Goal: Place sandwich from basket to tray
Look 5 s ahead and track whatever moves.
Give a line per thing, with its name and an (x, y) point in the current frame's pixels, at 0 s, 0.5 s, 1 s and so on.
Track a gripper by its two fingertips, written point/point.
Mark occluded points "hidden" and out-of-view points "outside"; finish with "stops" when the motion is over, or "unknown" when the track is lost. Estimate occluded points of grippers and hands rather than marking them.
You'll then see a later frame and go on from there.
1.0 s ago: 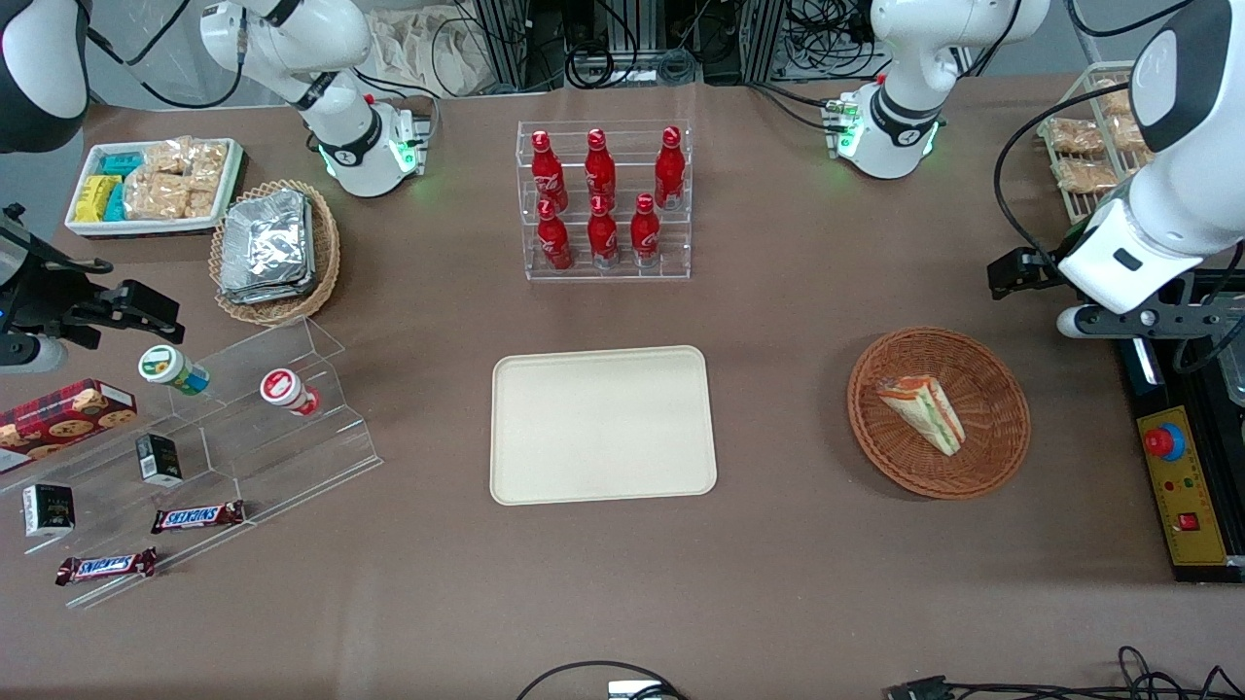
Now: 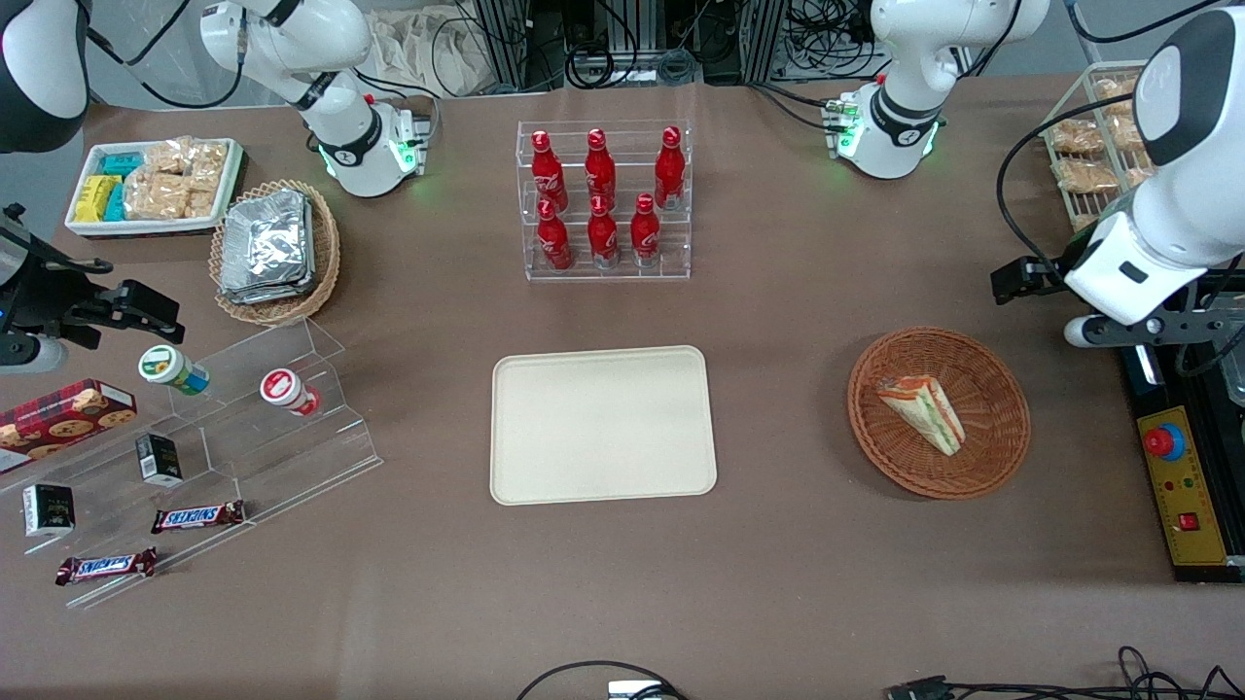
wrapped triangular sandwich: (926, 412) (926, 412) (926, 412) (926, 412) (926, 412) (925, 410) (923, 405) (826, 392) (718, 394) hidden hidden
gripper: (1000, 297)/(1076, 293) (968, 347)/(1029, 322) (931, 401)/(982, 372) (909, 423)/(953, 393) (905, 418)/(936, 396) (932, 405)/(944, 401) (941, 394)/(953, 398) (824, 380)/(835, 382) (717, 399)/(728, 400) (677, 406)/(686, 407) (680, 410)/(691, 411)

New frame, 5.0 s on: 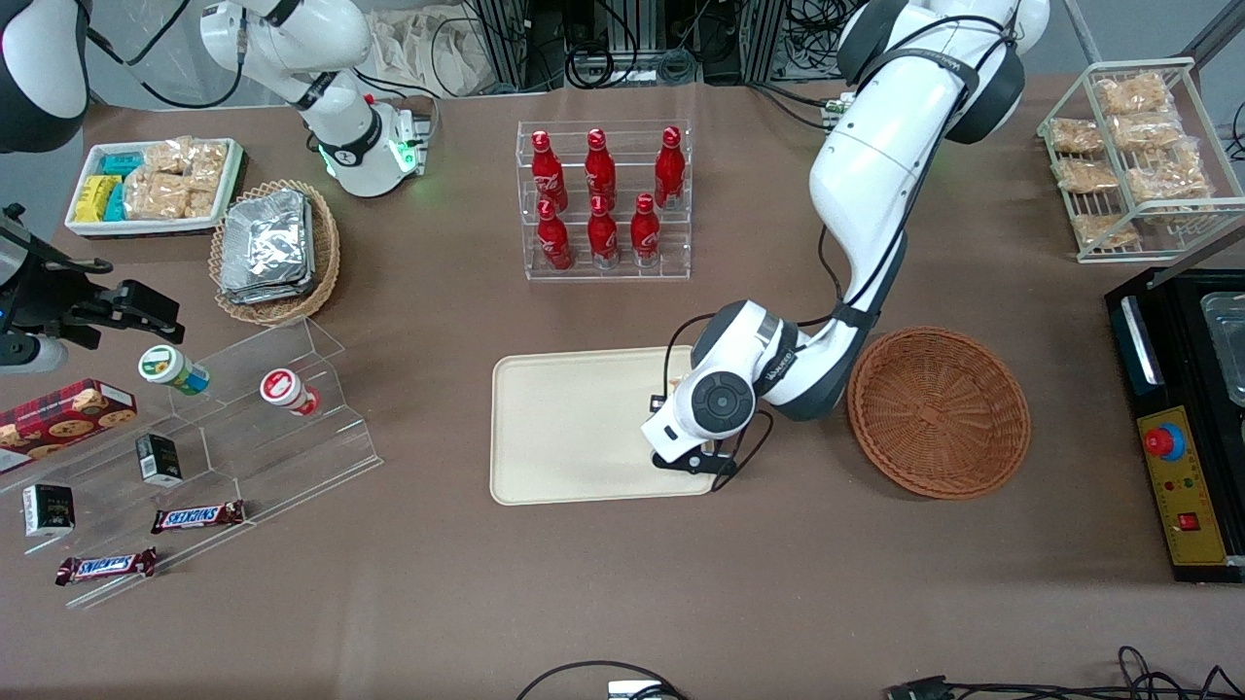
gripper: (680, 410)/(691, 411) (669, 419)/(717, 422) (791, 394)/(857, 389) (932, 314)/(1007, 307) (1001, 304)/(1075, 298) (979, 291)/(1051, 285) (985, 302)/(1060, 301) stops

